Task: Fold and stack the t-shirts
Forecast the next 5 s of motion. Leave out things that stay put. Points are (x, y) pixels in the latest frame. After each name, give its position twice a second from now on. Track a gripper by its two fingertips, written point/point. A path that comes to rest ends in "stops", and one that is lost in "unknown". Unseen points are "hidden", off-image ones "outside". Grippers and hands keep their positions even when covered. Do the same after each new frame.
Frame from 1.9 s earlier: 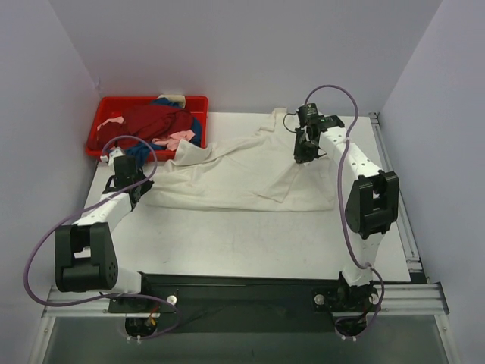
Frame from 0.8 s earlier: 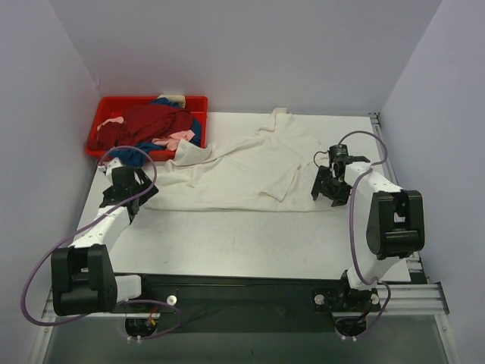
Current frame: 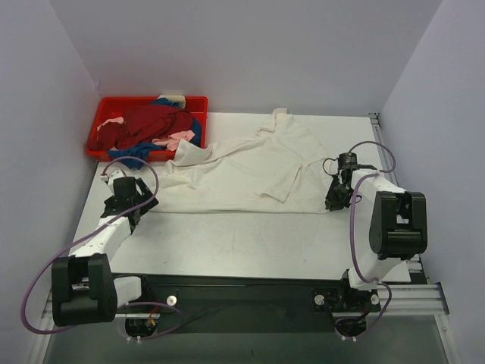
white t-shirt: (250, 173) (252, 174) (253, 176) (254, 179) (253, 186) (252, 192) stops
robot's left gripper: (131, 212)/(151, 200) (137, 215)/(155, 204) (146, 213)/(153, 209) (151, 210)/(151, 210) (143, 215)/(143, 215) (130, 220)/(149, 207) (151, 214)/(172, 206) stops
robot's right gripper: (328, 208)/(331, 209) (330, 213)/(332, 214) (330, 214)/(332, 215) (334, 217)/(337, 218) (336, 228)/(339, 230) (326, 221)/(342, 228) (286, 221)/(297, 223) (282, 220)/(290, 221) (283, 218)/(291, 219) (284, 214)/(287, 214) (274, 196)/(276, 196)

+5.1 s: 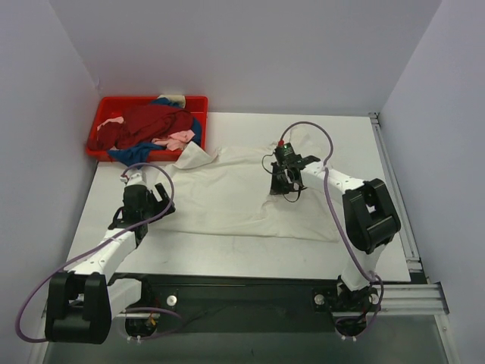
white t-shirt: (252, 192) (252, 192) (252, 192) (252, 192) (254, 195) (256, 199) (259, 203) (254, 205) (250, 210) (248, 217) (248, 221)
robot's left gripper: (152, 211)/(172, 203) (152, 212)/(172, 203) (169, 205)/(191, 201) (175, 206)/(196, 201) (170, 219)/(190, 211) (172, 222)/(193, 215) (195, 210)/(216, 206) (201, 218)/(222, 214) (192, 234)/(213, 227) (190, 242)/(212, 234) (190, 247)/(214, 241)
robot's right gripper: (271, 193)/(274, 193) (259, 183)/(274, 185) (270, 199)/(287, 201) (280, 204)/(297, 208) (284, 208)/(300, 214) (287, 219)/(304, 225) (273, 211)/(291, 215) (270, 213)/(287, 217) (268, 218)/(285, 222) (271, 228)/(287, 233) (278, 235)/(295, 240)

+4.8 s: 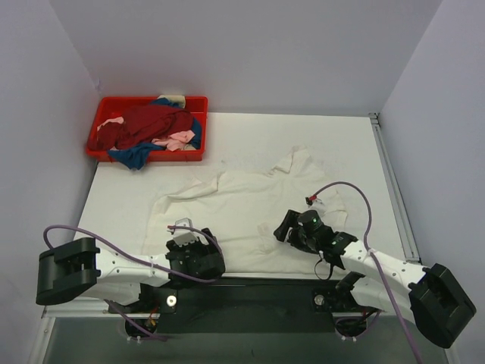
robot's left gripper: (191, 245)/(214, 237) (183, 228)/(208, 222) (166, 195)/(191, 190) (163, 182)/(186, 177) (161, 181)/(184, 176) (166, 187)/(189, 183) (180, 177)/(199, 175) (189, 180)/(201, 180) (196, 180)/(196, 180) (183, 168)/(183, 168) (174, 164)/(174, 164)
robot's right gripper: (276, 233)/(292, 238) (285, 227)/(305, 232) (284, 173)/(302, 179) (283, 152)/(297, 157) (285, 151)/(298, 157) (287, 153)/(290, 154) (289, 156)/(290, 157) (288, 156)/(289, 157) (287, 157)/(288, 158) (289, 151)/(291, 151) (295, 140)/(297, 141)

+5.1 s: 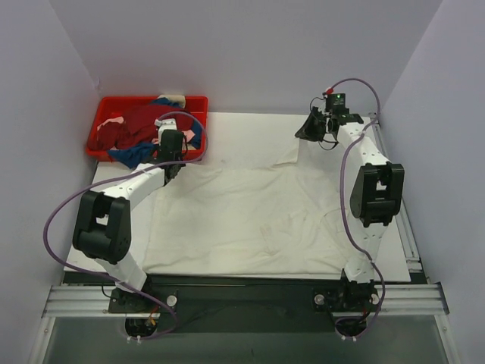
white t-shirt: (251, 215) (251, 212) (250, 222) (249, 229) stops
robot's left gripper: (172, 161)/(172, 161) (165, 162)/(165, 162) (160, 181)/(160, 181) (155, 196)/(155, 196) (147, 208)/(150, 207) (143, 213)/(166, 205) (155, 207)/(179, 202) stops
robot's right gripper: (296, 135)/(298, 136) (300, 149)/(302, 150) (305, 177)/(307, 178) (307, 197)/(310, 198) (307, 218)/(309, 219) (292, 226)/(305, 227) (269, 241)/(280, 239) (278, 231)/(289, 231) (284, 232)/(293, 232) (287, 234)/(290, 234) (285, 236)/(288, 235)

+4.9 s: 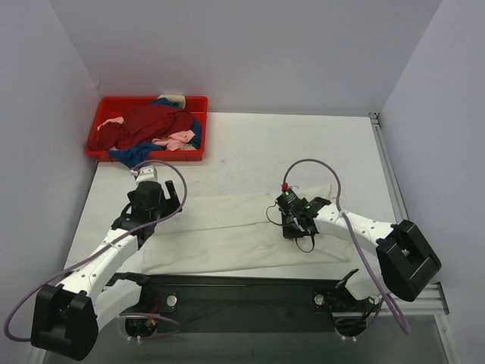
white t-shirt: (247, 231) (247, 231) (247, 231) (247, 231) (247, 231) (247, 231) (248, 231) (250, 229) (250, 229) (250, 229) (255, 216)
robot's left gripper: (152, 207)/(176, 201) (152, 206)/(176, 200) (152, 207)/(176, 200) (154, 208)/(178, 202) (158, 209)/(181, 202) (158, 209)/(180, 201) (154, 210)/(175, 201) (151, 211)/(173, 201) (163, 203)/(187, 198) (189, 205)/(213, 204) (188, 201)/(212, 200)
robot's right gripper: (286, 236)/(289, 236) (281, 235)/(283, 235) (270, 238)/(273, 238) (273, 220)/(289, 222) (316, 190)/(329, 196) (324, 183)/(333, 188) (331, 189)/(333, 190) (333, 188)/(336, 190) (331, 173)/(347, 180) (308, 200)/(323, 206) (304, 176)/(319, 182)

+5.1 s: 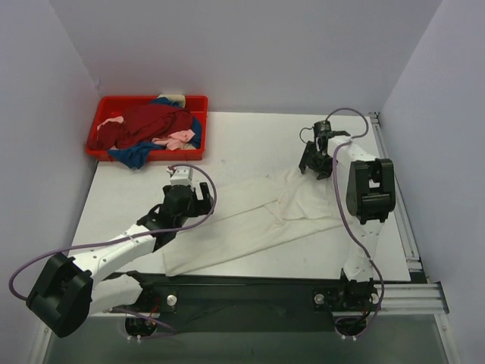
white t-shirt: (256, 214) (258, 208) (259, 208) (260, 207) (264, 204) (271, 201) (275, 199) stops
robot's left gripper: (188, 201)/(212, 199) (188, 205)/(212, 205) (190, 206)/(212, 205) (191, 209)/(213, 207) (204, 223)/(226, 221) (221, 231)/(242, 230) (241, 237)/(262, 239) (226, 232)/(250, 236) (206, 245)/(230, 251) (202, 245)/(226, 251) (202, 245)/(225, 252)
robot's right gripper: (304, 174)/(319, 179) (299, 156)/(314, 161) (286, 203)/(302, 207) (286, 193)/(302, 197) (286, 177)/(302, 179) (281, 164)/(298, 166) (278, 159)/(296, 161) (278, 152)/(297, 155) (281, 235)/(301, 235) (288, 259)/(305, 260) (294, 270)/(310, 271)

